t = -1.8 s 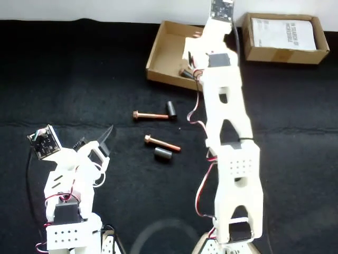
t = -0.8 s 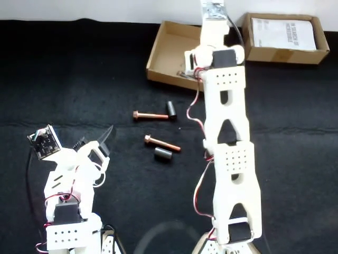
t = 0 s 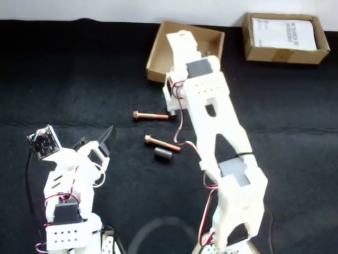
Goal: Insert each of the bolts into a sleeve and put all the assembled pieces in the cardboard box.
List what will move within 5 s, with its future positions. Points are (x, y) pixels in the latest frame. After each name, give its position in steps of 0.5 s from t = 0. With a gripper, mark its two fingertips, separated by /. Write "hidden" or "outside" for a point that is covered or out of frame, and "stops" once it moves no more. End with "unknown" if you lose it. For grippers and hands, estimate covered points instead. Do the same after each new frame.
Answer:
copper bolt: (151, 115) (151, 115) (151, 115) (150, 117) (150, 122) stops
black sleeve: (171, 110) (171, 110) (171, 110) hidden hidden hidden hidden (250, 151) (286, 160) (299, 164) (298, 169)
left gripper: (84, 138)/(113, 125) (84, 138)/(113, 125) (84, 138)/(113, 125) (84, 138)/(113, 125) (84, 138)/(113, 125) (84, 138)/(113, 125) (84, 138)/(113, 126) (87, 146)/(115, 134) (82, 142)/(116, 135) (86, 111)/(117, 101) (112, 122)/(140, 107)
right gripper: (189, 103)/(171, 108) (185, 108)/(168, 112) (180, 110)/(163, 114) (173, 112)/(158, 117) (178, 110)/(168, 114) (194, 92)/(183, 95) (223, 98)/(211, 101) (253, 147)/(241, 147) (290, 167)/(276, 158) (302, 172)/(290, 161) (302, 176)/(289, 166)

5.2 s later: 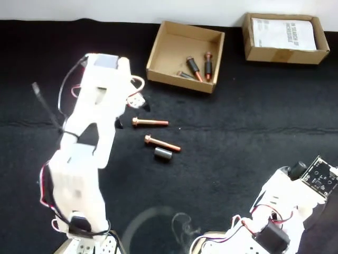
copper bolt: (150, 122) (150, 122) (150, 122) (143, 124) (144, 125) (146, 124) (145, 124) (141, 116) (137, 92) (125, 68) (115, 87)
black sleeve: (297, 170) (294, 173) (292, 174) (292, 174) (291, 173) (288, 171) (289, 170) (282, 160) (240, 146) (200, 129) (194, 118)
left gripper: (121, 128)/(149, 111) (139, 131)/(166, 119) (138, 129)/(165, 120) (138, 123)/(146, 120) (140, 124)/(155, 123) (142, 125)/(175, 124) (137, 116)/(159, 116) (137, 109)/(145, 109) (133, 82)/(142, 83) (121, 55)/(131, 56) (111, 67)/(122, 69)
right gripper: (301, 177)/(288, 167) (298, 179)/(285, 169) (296, 180)/(283, 170) (295, 180)/(283, 170) (294, 179)/(282, 169) (293, 177)/(280, 168) (293, 176)/(281, 167) (286, 166)/(273, 158) (246, 149)/(232, 146) (207, 128)/(192, 130) (200, 116)/(185, 118)

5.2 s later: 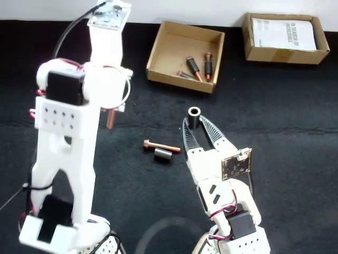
copper bolt: (112, 105) (137, 102) (162, 99) (187, 96) (185, 98) (183, 99) (184, 96) (187, 99) (190, 117) (191, 128) (207, 126)
black sleeve: (194, 118) (192, 119) (191, 121) (190, 122) (190, 122) (190, 122) (190, 122) (190, 122) (190, 123) (190, 127) (207, 122)
left gripper: (109, 81)/(120, 83) (133, 80)/(145, 84) (157, 80)/(170, 85) (181, 79)/(194, 86) (177, 82)/(190, 88) (172, 84)/(186, 89) (174, 81)/(188, 85) (179, 85)/(192, 89) (183, 105)/(196, 111) (174, 121)/(207, 137) (131, 120)/(174, 133)
right gripper: (200, 116)/(185, 118) (198, 117)/(184, 121) (197, 119)/(184, 124) (195, 120)/(183, 126) (195, 120)/(182, 126) (195, 120)/(182, 126) (195, 120)/(182, 126) (195, 120)/(183, 126) (196, 120)/(183, 126) (198, 122)/(182, 124) (215, 118)/(198, 118)

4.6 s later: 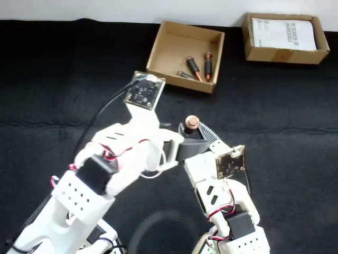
copper bolt: (191, 130) (211, 124) (215, 117) (219, 106) (223, 86) (226, 65) (222, 56) (204, 60) (193, 67) (190, 71) (189, 71)
black sleeve: (190, 128) (211, 121) (216, 114) (219, 103) (223, 82) (227, 61) (227, 52) hidden (187, 68) stops
left gripper: (171, 124)/(209, 143) (120, 119)/(165, 131) (82, 126)/(101, 123) (80, 135)/(86, 137) (83, 136)/(89, 138) (87, 137)/(92, 138) (89, 137)/(94, 139) (89, 137)/(94, 139) (88, 135)/(93, 136) stops
right gripper: (198, 122)/(182, 124) (219, 117)/(202, 116) (223, 103)/(208, 106) (228, 91)/(211, 96) (231, 74)/(216, 77) (234, 58)/(221, 59) (229, 53)/(217, 52) (210, 56)/(198, 58) (206, 59)/(191, 62) (217, 57)/(199, 59) (223, 78)/(201, 82)

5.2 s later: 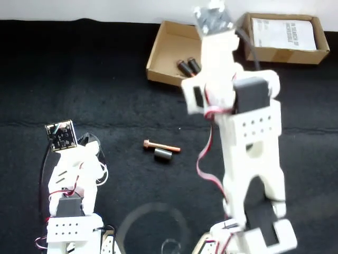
right gripper: (222, 94)/(200, 98) (180, 150)/(164, 164) (175, 148)/(161, 162) (170, 147)/(158, 161) (168, 147)/(158, 161) (166, 147)/(158, 162) (164, 149)/(157, 164) (164, 150)/(157, 165) (163, 158)/(158, 170) (164, 151)/(159, 161) (165, 132)/(160, 142)

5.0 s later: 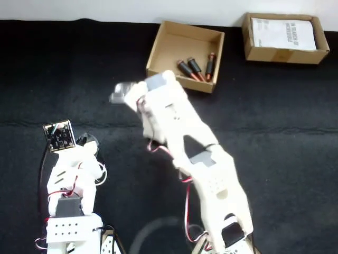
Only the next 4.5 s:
copper bolt: hidden (165, 142) (165, 142) (165, 142) (165, 142) (166, 141) (169, 139) (173, 136) (174, 135) (171, 137)
left gripper: (86, 133)/(91, 134) (87, 134)/(92, 136) (91, 141)/(97, 143) (92, 147)/(98, 149) (107, 150)/(114, 152) (116, 145)/(125, 146) (133, 143)/(147, 143) (149, 141)/(169, 140) (158, 138)/(180, 137) (155, 134)/(176, 135)
right gripper: (165, 132)/(160, 142) (205, 107)/(196, 115) (268, 143)/(254, 145) (337, 173)/(329, 166) outside outside outside outside outside outside

